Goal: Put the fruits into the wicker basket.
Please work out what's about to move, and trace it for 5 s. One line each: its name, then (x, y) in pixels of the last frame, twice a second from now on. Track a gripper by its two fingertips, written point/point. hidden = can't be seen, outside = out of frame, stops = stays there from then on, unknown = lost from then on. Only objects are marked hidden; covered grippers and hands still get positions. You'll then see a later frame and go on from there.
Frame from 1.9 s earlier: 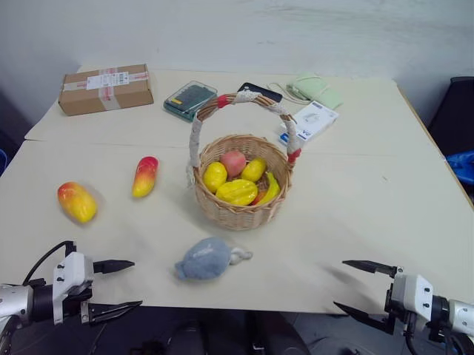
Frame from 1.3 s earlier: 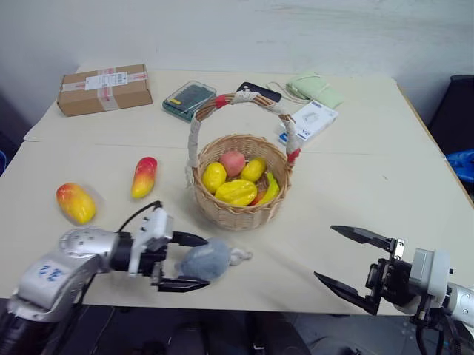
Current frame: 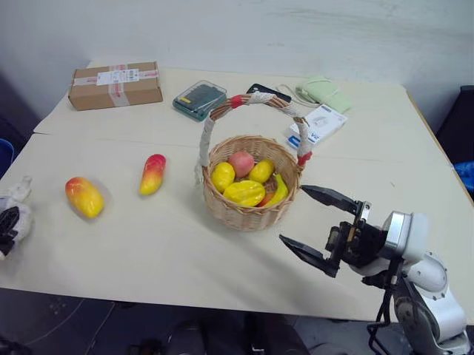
blue plush toy: (12, 218) (8, 220) (7, 220) (5, 220) (11, 218) (10, 219) (6, 223) (1, 229) stops
plump yellow-red mango: (84, 197) (82, 198) (82, 197) (81, 199) (92, 187) (93, 167) (247, 171) (260, 175) stops
slender red-yellow mango: (153, 175) (150, 175) (150, 175) (148, 175) (153, 174) (153, 174) (147, 176) (141, 177) (140, 176) (136, 179) (133, 182)
wicker basket with fruit: (251, 175) (249, 175) (249, 175) (245, 173) (250, 173) (250, 173) (247, 173) (238, 171) stops
left gripper: (15, 214)/(18, 207) outside (0, 194)/(14, 178) (67, 199)/(75, 194) (98, 187)/(108, 187) (93, 166)/(105, 183) (241, 164)/(245, 195) (221, 147)/(223, 183) (63, 218)/(69, 217) (62, 219)/(69, 213) (100, 202)/(108, 201)
right gripper: (300, 186)/(279, 235) (302, 194)/(285, 239) (305, 199)/(290, 242) (310, 210)/(297, 252) (317, 202)/(301, 244) (338, 197)/(315, 234) (367, 176)/(334, 208) (351, 170)/(318, 203) (305, 174)/(281, 220) (301, 172)/(277, 219) (308, 169)/(281, 213)

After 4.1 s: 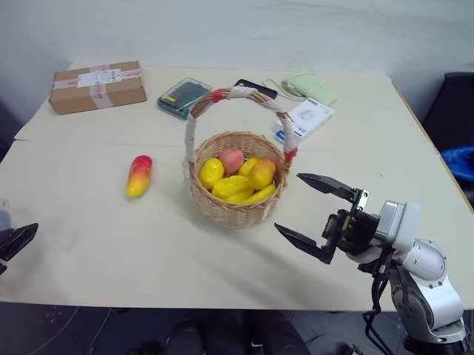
plump yellow-red mango: (261, 175) (263, 175) (264, 175) (263, 175) (270, 175) (264, 175) (258, 175) (263, 175) (261, 183) (394, 165) (411, 180)
slender red-yellow mango: (139, 176) (136, 179) (132, 183) (127, 189) (174, 163) (220, 174) (226, 178) (230, 179) (224, 183) (359, 143) (399, 155)
wicker basket with fruit: (238, 171) (239, 171) (240, 171) (239, 172) (248, 172) (241, 171) (235, 171) (238, 170) (236, 175) (384, 141) (405, 163)
left gripper: (32, 232)/(38, 223) (70, 216)/(77, 211) (107, 199)/(116, 198) (136, 188)/(144, 191) (184, 155)/(194, 176) (231, 149)/(239, 180) (157, 155)/(163, 183) (150, 160)/(156, 194) (174, 169)/(176, 205) (212, 157)/(212, 192) (224, 164)/(222, 200)
right gripper: (296, 175)/(274, 223) (303, 171)/(278, 218) (309, 168)/(282, 212) (314, 166)/(285, 209) (326, 159)/(295, 198) (341, 171)/(307, 205) (334, 160)/(310, 194) (278, 137)/(270, 167) (272, 162)/(270, 170) (423, 150)/(415, 153) (437, 174)/(430, 175)

